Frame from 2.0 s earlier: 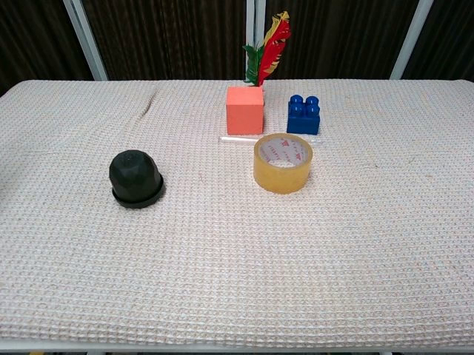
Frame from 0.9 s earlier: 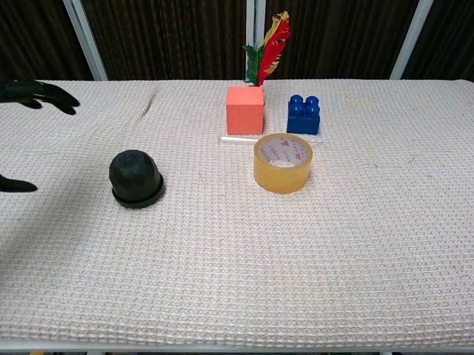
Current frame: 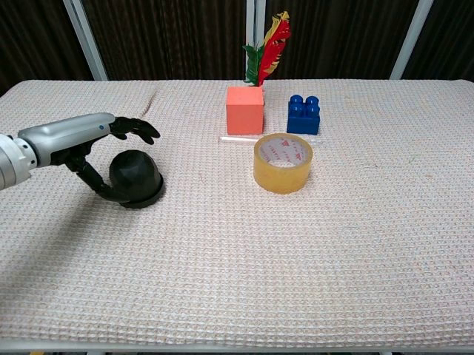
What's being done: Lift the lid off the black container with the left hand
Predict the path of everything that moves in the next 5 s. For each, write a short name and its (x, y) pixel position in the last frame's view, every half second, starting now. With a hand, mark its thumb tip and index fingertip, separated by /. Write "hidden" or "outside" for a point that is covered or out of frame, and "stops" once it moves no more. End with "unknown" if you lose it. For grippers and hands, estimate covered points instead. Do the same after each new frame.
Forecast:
black dome-shaped lid: (135, 176) (135, 176) (135, 176) (135, 176) (135, 176) (133, 173) (126, 162) (113, 142) (94, 100) (97, 57) (103, 65)
black round container base: (139, 189) (139, 189) (139, 189) (139, 189) (139, 189) (138, 186) (132, 175) (120, 156) (102, 116) (104, 74) (109, 81)
left robot hand: (129, 199)/(159, 137) (131, 206)/(157, 145) (131, 207)/(156, 146) (134, 211)/(160, 150) (137, 212)/(163, 151) (139, 208)/(162, 152) (133, 195)/(155, 147) (119, 179)/(142, 136) (100, 139)/(125, 98) (103, 98)/(130, 55) (111, 105)/(136, 63)

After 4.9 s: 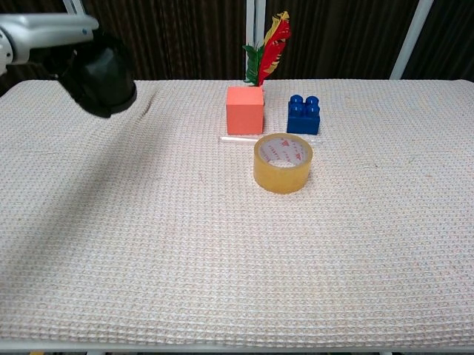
black dome-shaped lid: (101, 76) (105, 31) (102, 45) (107, 91) (134, 93) (99, 65) (149, 84) (152, 79) (144, 76) (140, 81) (166, 99)
black round container base: (107, 92) (113, 48) (109, 63) (112, 108) (138, 109) (103, 81) (153, 102) (156, 96) (148, 93) (144, 97) (169, 115)
left robot hand: (109, 115)/(133, 74) (115, 74)/(141, 30) (109, 87)/(136, 45) (110, 131)/(138, 91) (134, 132)/(163, 92) (102, 101)/(124, 65) (149, 126)/(178, 85) (152, 119)/(182, 79) (144, 115)/(173, 76) (140, 120)/(168, 81) (159, 140)/(199, 100)

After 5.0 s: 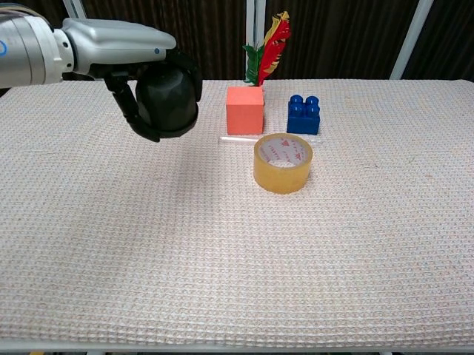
black dome-shaped lid: (166, 99) (110, 97) (158, 73) (188, 93) (131, 64) (173, 102) (160, 133) (154, 159) (155, 165) (157, 168) (157, 169)
black round container base: (169, 115) (114, 113) (162, 90) (193, 111) (135, 80) (177, 118) (163, 147) (156, 172) (157, 177) (160, 180) (161, 180)
left robot hand: (159, 140)/(199, 100) (114, 131)/(133, 96) (161, 114)/(188, 73) (189, 137)/(221, 91) (135, 100)/(156, 63) (171, 143)/(204, 100) (157, 170)/(188, 129) (152, 193)/(179, 155) (152, 198)/(180, 161) (151, 196)/(182, 156) (145, 191)/(176, 152)

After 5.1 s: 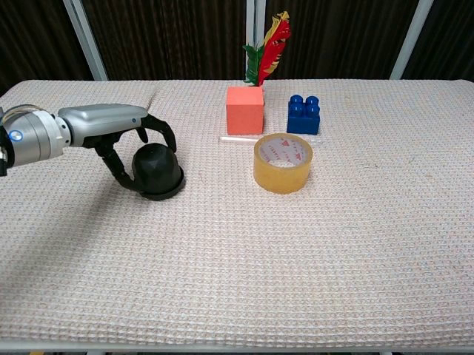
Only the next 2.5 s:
black dome-shaped lid: (157, 169) (157, 167) (157, 155) (147, 133) (135, 135) (130, 135)
left robot hand: (143, 189)/(174, 151) (144, 184)/(173, 148) (142, 171)/(172, 135) (133, 143)/(160, 106) (109, 124)/(135, 76) (63, 104)/(85, 41)

